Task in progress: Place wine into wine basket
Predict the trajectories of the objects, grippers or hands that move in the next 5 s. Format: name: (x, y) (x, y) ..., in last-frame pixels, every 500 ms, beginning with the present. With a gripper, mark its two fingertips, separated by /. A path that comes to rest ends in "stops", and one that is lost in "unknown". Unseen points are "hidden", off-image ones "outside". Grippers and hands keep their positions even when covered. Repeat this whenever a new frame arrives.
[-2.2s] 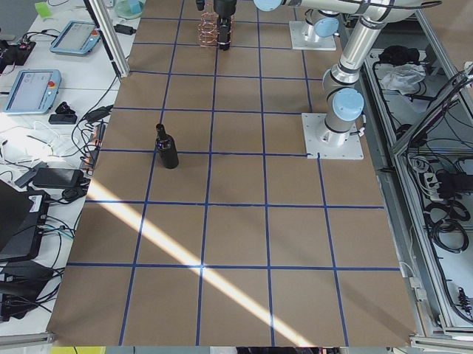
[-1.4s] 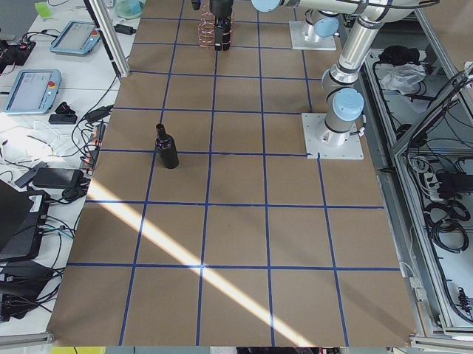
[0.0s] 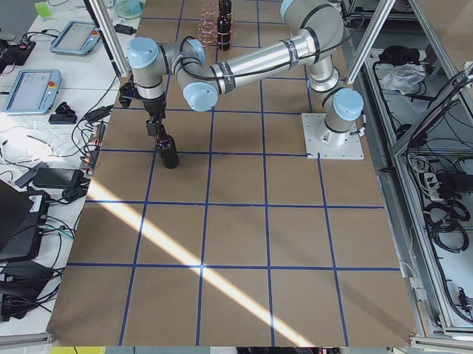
dark wine bottle: (167, 150) (167, 150) (181, 129) (196, 106) (211, 83) (223, 71) (227, 68) stops
robot's left gripper: (158, 137)/(163, 118) (158, 139)/(162, 123) (160, 130)/(162, 123) (178, 98)/(179, 92) (206, 67)/(205, 62) (224, 51)/(223, 46) (228, 50)/(227, 45) (232, 50)/(230, 45) (231, 46)/(225, 33) (231, 46)/(230, 32) (232, 48)/(234, 34)

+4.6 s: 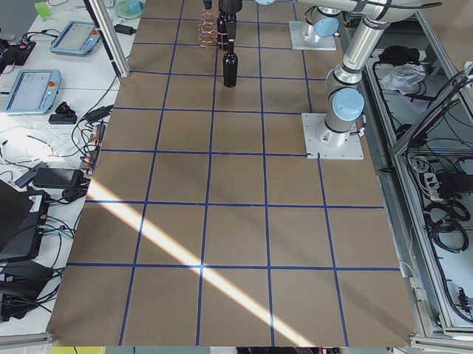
dark wine bottle: (231, 68) (231, 68) (231, 68) (231, 68) (231, 68) (231, 68) (231, 68) (231, 68) (231, 67) (232, 64) (238, 46)
robot's right gripper: outside outside outside (233, 29)/(236, 18) (232, 44)/(235, 32) (232, 48)/(235, 36) (231, 51)/(233, 41) (232, 54)/(234, 44) (233, 54)/(235, 46) (234, 52)/(235, 47) (234, 41)/(235, 37)

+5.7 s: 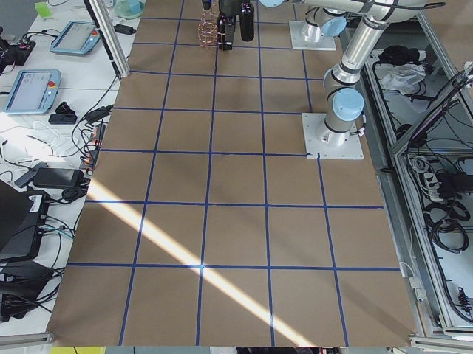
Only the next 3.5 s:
dark wine bottle: (247, 21) (238, 20) (230, 18) (221, 16) (220, 23) stops

